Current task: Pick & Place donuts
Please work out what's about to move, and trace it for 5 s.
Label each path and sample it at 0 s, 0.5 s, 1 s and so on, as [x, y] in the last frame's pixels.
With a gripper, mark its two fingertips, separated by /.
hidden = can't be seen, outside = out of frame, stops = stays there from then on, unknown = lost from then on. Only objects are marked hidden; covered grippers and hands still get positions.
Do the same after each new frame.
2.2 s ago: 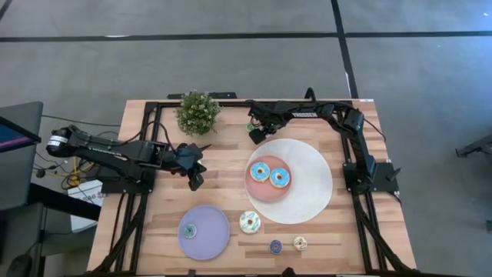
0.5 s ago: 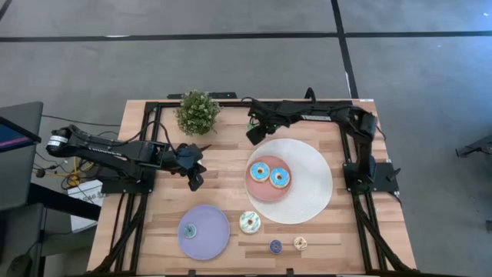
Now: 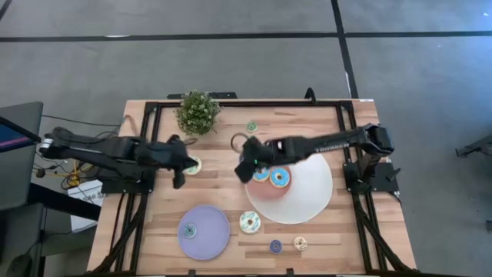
small purple donut: hidden [209, 198] [204, 215] [204, 212] hidden [212, 218] stops
robot's left gripper: [198, 163]/[198, 163] [186, 165]/[186, 165] [184, 165]/[184, 165] [184, 165]/[184, 165] [184, 165]/[184, 165] [184, 165]/[184, 165] [184, 165]/[184, 165] [186, 163]/[186, 163] [209, 163]/[209, 163] [239, 157]/[239, 157] [264, 141]/[264, 141]
robot's right gripper: [240, 165]/[247, 159] [208, 207]/[212, 197] [204, 223]/[208, 214] [203, 221]/[207, 211] [205, 220]/[209, 209] [208, 203]/[211, 191] [224, 198]/[226, 189] [248, 192]/[250, 186] [289, 187]/[290, 182] [304, 181]/[305, 176] [307, 181]/[308, 176]

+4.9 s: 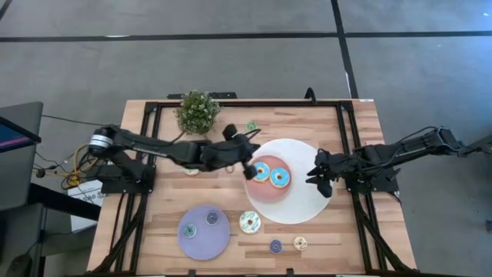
robot's left gripper: [260, 144]/[260, 144] [271, 132]/[274, 138] [259, 116]/[268, 126] [253, 116]/[263, 125] [246, 118]/[256, 127] [248, 121]/[256, 131] [248, 124]/[254, 132] [255, 125]/[255, 126] [235, 154]/[235, 154] [214, 166]/[214, 166] [195, 161]/[195, 161]
robot's right gripper: [306, 181]/[307, 176] [308, 181]/[309, 176] [306, 177]/[308, 172] [306, 175]/[308, 171] [306, 175]/[308, 171] [306, 175]/[308, 171] [304, 175]/[306, 171] [302, 175]/[303, 170] [297, 174]/[299, 167] [265, 152]/[273, 141] [246, 139]/[258, 134]

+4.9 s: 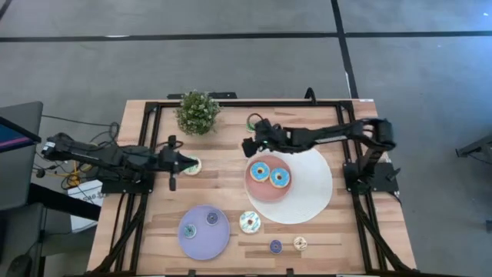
robot's left gripper: [198, 162]/[198, 162] [187, 160]/[187, 160] stops
robot's right gripper: [245, 139]/[256, 133] [240, 139]/[252, 135] [245, 131]/[258, 129] [244, 133]/[257, 131] [242, 126]/[254, 125] [243, 126]/[252, 125] [245, 127]/[251, 127] [247, 128]/[251, 127] [247, 128]/[252, 127] [250, 129]/[252, 128] [245, 132]/[247, 131]

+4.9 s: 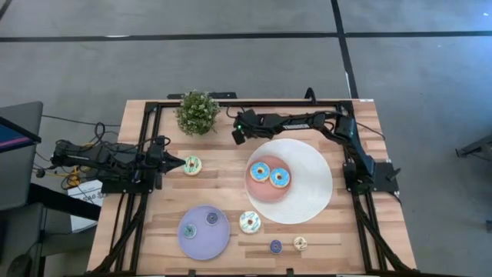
robot's right gripper: [248, 130]/[250, 129] [238, 137]/[239, 137] [237, 136]/[243, 134] [235, 133]/[247, 130] [243, 127]/[255, 125] [242, 136]/[253, 135] [238, 133]/[250, 131] [238, 131]/[250, 130] [241, 129]/[252, 128] [245, 129]/[253, 128] [241, 134]/[248, 131]

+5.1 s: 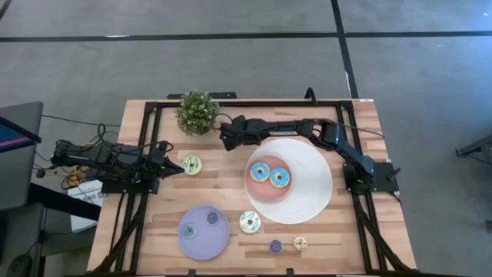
robot's left gripper: [184, 171]/[184, 171] [184, 171]/[184, 171] [184, 171]/[184, 171] [184, 172]/[184, 172] [184, 172]/[184, 172] [184, 172]/[184, 172] [184, 172]/[184, 172] [184, 173]/[184, 173] [190, 156]/[190, 163] [207, 157]/[211, 165] [201, 158]/[208, 166]
robot's right gripper: [240, 136]/[247, 133] [225, 166]/[232, 161] [207, 218]/[212, 209] [197, 220]/[201, 212] [199, 220]/[203, 212] [199, 223]/[204, 211] [192, 209]/[198, 198] [228, 203]/[228, 202] [269, 192]/[269, 192] [300, 173]/[300, 173] [305, 169]/[305, 169]

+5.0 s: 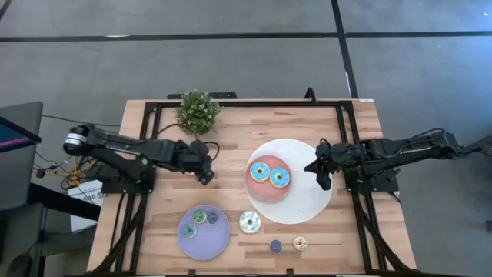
large light green striped donut: [191, 165] [191, 165] [191, 165] [192, 166] [195, 166] [198, 167] [210, 167] [237, 166] hidden hidden hidden
robot's left gripper: [201, 158]/[208, 166] [192, 164]/[201, 171] [191, 162]/[200, 172] [191, 166]/[199, 176] [194, 167]/[201, 175] [196, 169]/[200, 173] [212, 168]/[214, 171] [240, 171]/[242, 174] [265, 186]/[267, 189] [271, 175]/[272, 176] [275, 170]/[276, 171]

